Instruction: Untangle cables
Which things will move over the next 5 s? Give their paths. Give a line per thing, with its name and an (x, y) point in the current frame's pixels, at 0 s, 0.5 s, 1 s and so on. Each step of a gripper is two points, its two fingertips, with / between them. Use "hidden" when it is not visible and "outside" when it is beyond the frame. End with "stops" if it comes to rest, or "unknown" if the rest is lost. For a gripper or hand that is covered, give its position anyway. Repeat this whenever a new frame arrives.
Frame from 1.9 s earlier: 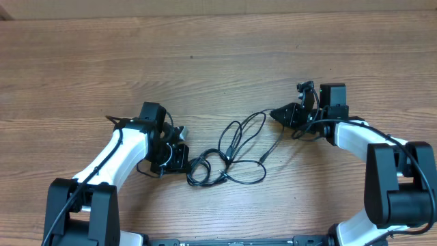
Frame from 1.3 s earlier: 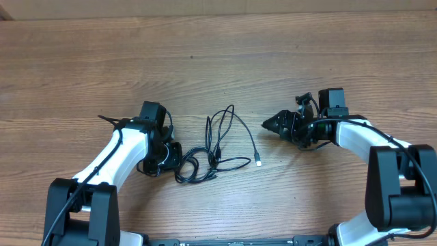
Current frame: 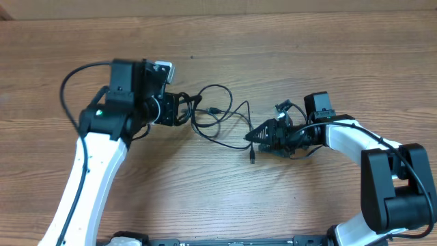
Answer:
tangled black cables: (212, 118) (199, 118) (194, 124) (204, 131) (210, 138) (209, 141) (200, 139) (202, 125) (196, 119) (183, 120) (180, 130)
robot's left gripper: (176, 103)/(176, 103) (167, 100)/(167, 100) (158, 106)/(159, 106) (174, 110)/(174, 110) (186, 115)/(187, 115) (188, 113)/(188, 113) (181, 98)/(182, 98) (166, 92)/(166, 92) (141, 84)/(141, 84) (94, 83)/(95, 83) (59, 98)/(59, 97)
robot's right gripper: (248, 139)/(259, 148) (247, 131)/(256, 139) (247, 108)/(248, 111) (244, 102)/(242, 104) (235, 108)/(234, 110) (217, 126)/(217, 126) (219, 134)/(219, 134) (225, 137)/(225, 137) (234, 142)/(234, 142) (236, 143)/(236, 143) (237, 145)/(237, 145)

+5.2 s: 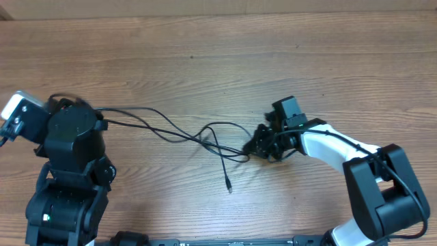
tangled black cables: (179, 133) (187, 131) (197, 129) (206, 128) (214, 127) (212, 125) (210, 123) stops
robot's left gripper: (50, 103)/(50, 102) (41, 107)/(41, 107) (64, 97)/(64, 97) (153, 94)/(153, 94) (200, 108)/(200, 108) (192, 87)/(192, 87) (182, 85)/(182, 85) (184, 86)/(184, 86) (188, 87)/(188, 87) (196, 89)/(196, 89) (198, 91)/(198, 89)
robot's right gripper: (246, 150)/(246, 150) (292, 144)/(292, 144) (283, 123)/(297, 144) (277, 122)/(286, 135) (261, 127)/(268, 137) (235, 141)/(240, 144) (220, 139)/(225, 141) (218, 128)/(228, 139) (199, 124)/(209, 143) (193, 124)/(201, 140) (200, 126)/(200, 126)

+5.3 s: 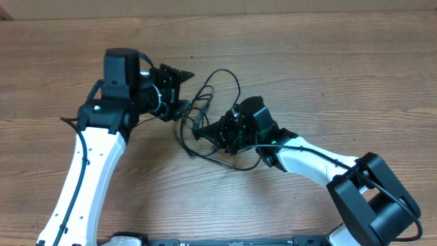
robot's left gripper: (188, 99)/(190, 74) (170, 99)/(186, 85) (170, 112)/(182, 114) (172, 120)/(185, 131) (181, 122)/(181, 122) (181, 131)/(187, 128) (185, 133)/(194, 127) (179, 128)/(197, 118) (165, 130)/(183, 116) (166, 124)/(182, 111) (183, 125)/(189, 121)

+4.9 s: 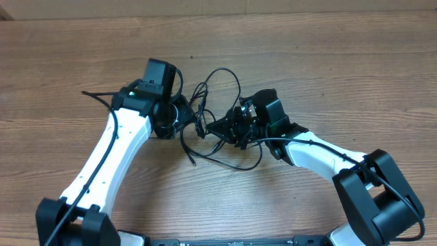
tangled black cables: (208, 123) (209, 125) (206, 125) (198, 128) (194, 132) (195, 134) (197, 134) (197, 133) stops
robot's left gripper: (179, 126)/(192, 117) (192, 124)/(192, 124) (180, 108)/(180, 107) (160, 114)/(160, 114) (162, 118)/(162, 118) (165, 123)/(165, 123) (173, 120)/(173, 120) (174, 119)/(174, 119) (176, 119)/(177, 119) (170, 133)/(176, 111) (178, 137)/(187, 123)
robot's right gripper: (209, 129)/(209, 129) (210, 131)/(210, 131) (213, 135)/(213, 135) (213, 135)/(213, 135) (203, 117)/(215, 126) (193, 126)/(198, 115) (187, 135)/(191, 127) (187, 136)/(192, 128) (188, 131)/(188, 131) (189, 129)/(189, 129) (199, 118)/(199, 118)

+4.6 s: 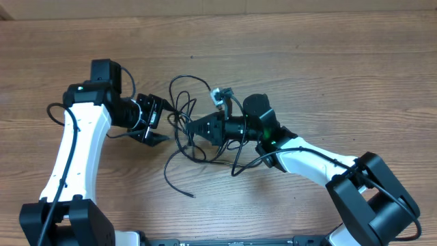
tangled black cables: (197, 134) (201, 133) (205, 132) (214, 132) (229, 133) (233, 130) (233, 128) (229, 131) stops
robot's left gripper: (169, 136)/(177, 113) (180, 137)/(189, 125) (186, 140)/(190, 136) (179, 146)/(188, 138) (175, 146)/(188, 135) (174, 147)/(188, 134) (172, 147)/(188, 133) (172, 144)/(189, 130) stops
robot's right gripper: (190, 126)/(190, 126) (201, 117)/(201, 117) (218, 118)/(218, 118) (238, 121)/(238, 121) (283, 114)/(283, 114) (318, 108)/(318, 108) (275, 94)/(275, 94) (202, 144)/(218, 135) (213, 129)/(242, 118) (256, 107)/(287, 106) (255, 121)/(279, 120)

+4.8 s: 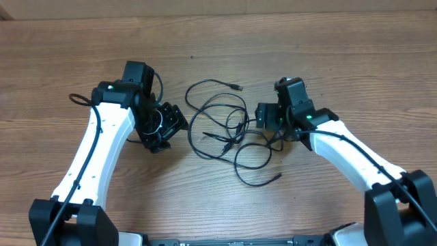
robot's right gripper: (258, 115)/(286, 115) (248, 128)/(270, 126) (239, 127)/(258, 122) (232, 122)/(248, 120) (238, 121)/(242, 121) (241, 125)/(241, 125) (257, 105)/(257, 105) (238, 105)/(257, 99) (230, 122)/(242, 116) (223, 131)/(236, 124) (221, 136)/(236, 127)

